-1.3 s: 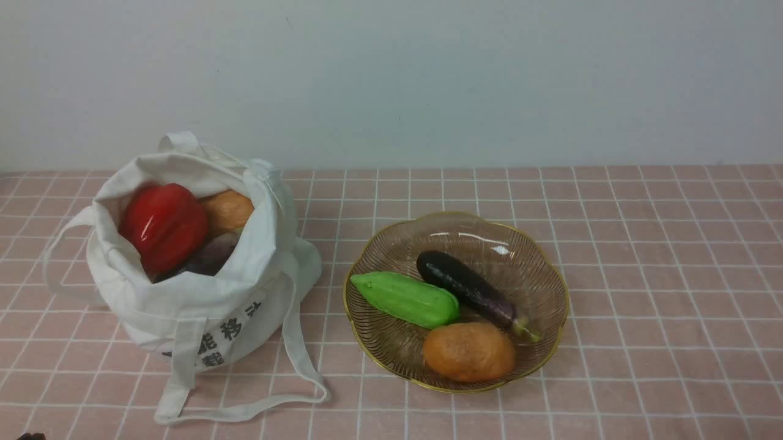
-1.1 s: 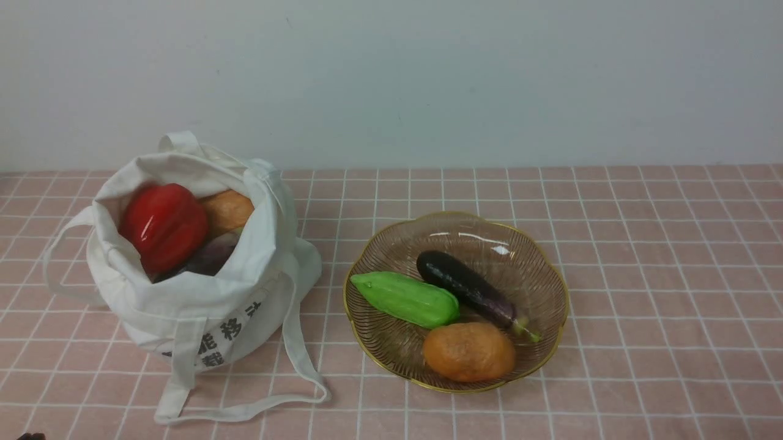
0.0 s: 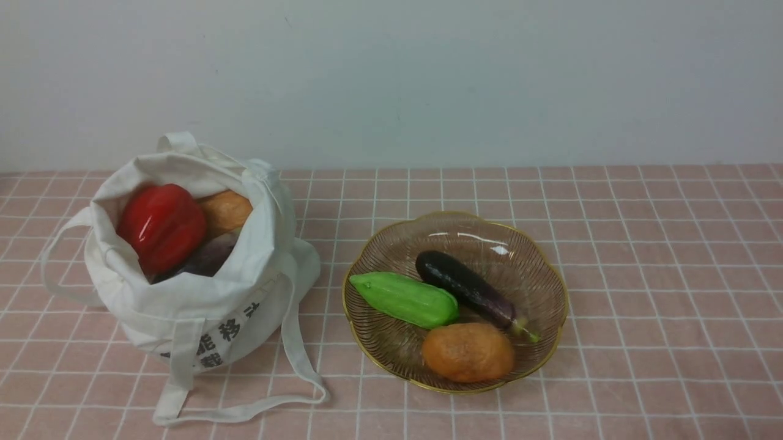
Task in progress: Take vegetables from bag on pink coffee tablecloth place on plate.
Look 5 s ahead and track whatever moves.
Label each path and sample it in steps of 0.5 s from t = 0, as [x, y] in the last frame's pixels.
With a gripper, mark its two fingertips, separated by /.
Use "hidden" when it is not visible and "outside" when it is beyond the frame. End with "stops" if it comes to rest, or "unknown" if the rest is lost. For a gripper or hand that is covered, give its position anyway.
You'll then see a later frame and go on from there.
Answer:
red bell pepper: [164, 227] [164, 227] [164, 227] [162, 229] [157, 231] [166, 229] [169, 223] [166, 233] [171, 235] [188, 220] [257, 178]
robot's left gripper: outside outside [114, 195]/[114, 195] [153, 180]/[170, 183] [141, 197]/[196, 208] [165, 203]/[176, 206] [165, 181]/[168, 182] [156, 197]/[215, 212] [160, 208]/[211, 222] [175, 169]/[230, 189] [244, 118]/[303, 123]

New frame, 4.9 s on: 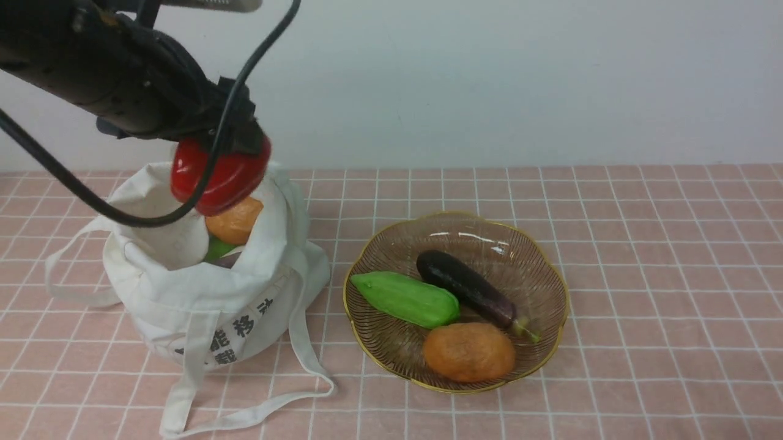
red bell pepper: [220, 169] [403, 214] [406, 237] [409, 254] [411, 260] stops
green gourd: [406, 298] [406, 298] [406, 298] [412, 310] stops
dark purple eggplant: [471, 290] [471, 290] [471, 290] [483, 297] stops
robot's left gripper: [202, 123]/[263, 133] [391, 161]/[445, 175] [399, 195]/[444, 210] [396, 167]/[450, 184] outside outside outside outside outside stops

